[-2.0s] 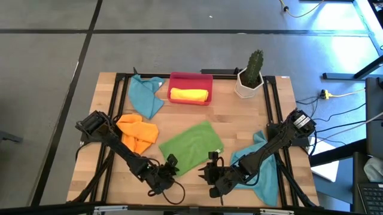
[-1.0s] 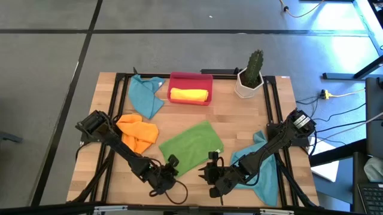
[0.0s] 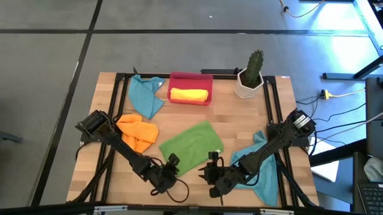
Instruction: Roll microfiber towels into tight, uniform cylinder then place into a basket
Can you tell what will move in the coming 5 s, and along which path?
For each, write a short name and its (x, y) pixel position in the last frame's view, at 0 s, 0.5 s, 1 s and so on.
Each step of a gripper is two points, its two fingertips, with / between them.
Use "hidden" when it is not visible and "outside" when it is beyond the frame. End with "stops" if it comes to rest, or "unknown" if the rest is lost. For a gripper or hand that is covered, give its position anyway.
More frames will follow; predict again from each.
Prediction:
green microfiber towel: (191, 148) (190, 151) (188, 154) (187, 158) stops
robot's left gripper: (179, 170)/(178, 173) (179, 175)/(179, 175) (175, 181)/(175, 181) (173, 183)/(173, 183) (173, 182)/(173, 182) (174, 182)/(174, 182) (174, 182)/(174, 182) (172, 186)/(172, 186) (170, 189)/(170, 189) (172, 188)/(172, 189) (174, 189)/(172, 193)
robot's right gripper: (199, 176)/(199, 171) (199, 176)/(199, 171) (199, 176)/(199, 171) (207, 169)/(207, 165) (217, 164)/(217, 164) (216, 161)/(216, 161) (217, 158)/(217, 157) stops

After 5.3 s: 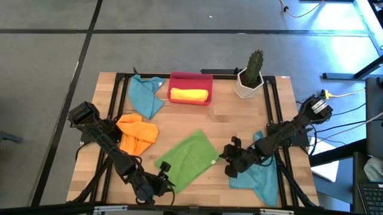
robot's left gripper: (175, 186)/(174, 189) (176, 185)/(175, 189) (176, 168)/(175, 172) (175, 155)/(175, 159) (180, 162)/(180, 165) (185, 156)/(185, 159) (186, 153)/(186, 156) (186, 153)/(187, 156) (183, 152)/(184, 154) (181, 150)/(182, 152) (191, 156)/(192, 160)
robot's right gripper: (220, 157)/(220, 157) (212, 165)/(212, 164) (206, 164)/(206, 164) (200, 152)/(200, 152) (198, 148)/(198, 148) (200, 154)/(200, 154) (203, 156)/(203, 155) (210, 155)/(210, 155) (214, 149)/(214, 149) (212, 155)/(212, 155) (217, 164)/(217, 164)

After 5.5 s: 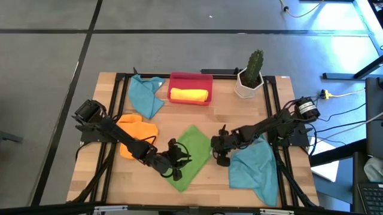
robot's left gripper: (191, 157)/(192, 160) (191, 156)/(192, 159) (191, 156)/(192, 159) (191, 156)/(192, 159) (191, 158)/(191, 161) (190, 163)/(191, 166) (190, 170)/(191, 173) (191, 168)/(191, 171) (193, 167)/(194, 170) (196, 167)/(197, 170) (198, 171)/(199, 174)
robot's right gripper: (215, 152)/(215, 151) (215, 152)/(215, 151) (215, 152)/(215, 152) (215, 152)/(215, 152) (222, 158)/(222, 158) (217, 159)/(217, 158) (212, 162)/(212, 162) (213, 165)/(213, 165) (211, 168)/(211, 168) (212, 170)/(212, 169) (213, 170)/(213, 170)

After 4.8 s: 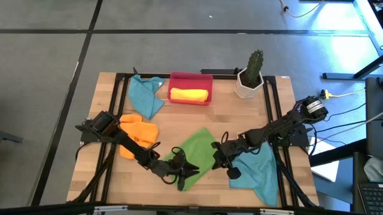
robot's left gripper: (199, 169)/(199, 172) (198, 170)/(199, 173) (199, 167)/(199, 170) (195, 158)/(196, 161) (195, 160)/(196, 163) (208, 172)/(208, 175) stops
robot's right gripper: (213, 170)/(213, 170) (213, 170)/(213, 170) (215, 173)/(215, 173) (218, 163)/(218, 162) (218, 154)/(218, 153) (215, 140)/(215, 140) (216, 138)/(216, 138) (222, 143)/(222, 143) (225, 144)/(225, 144) (225, 146)/(225, 146) (216, 161)/(216, 160)

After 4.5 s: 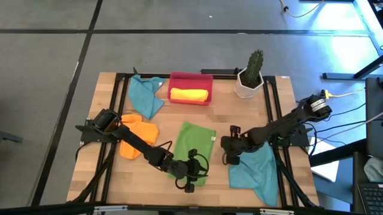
robot's left gripper: (208, 172)/(207, 175) (208, 172)/(207, 175) (208, 175)/(208, 179) (201, 174)/(200, 178) (199, 169)/(198, 173) (200, 177)/(198, 181) (200, 168)/(198, 172) (200, 161)/(198, 164) stops
robot's right gripper: (225, 146)/(225, 146) (216, 161)/(216, 160) (213, 175)/(210, 167) (213, 180)/(211, 171) (212, 182)/(210, 173) (213, 183)/(211, 174) (213, 182)/(211, 173) (212, 182)/(211, 173) (212, 181)/(211, 172) (212, 180)/(210, 171) (209, 187)/(207, 178)

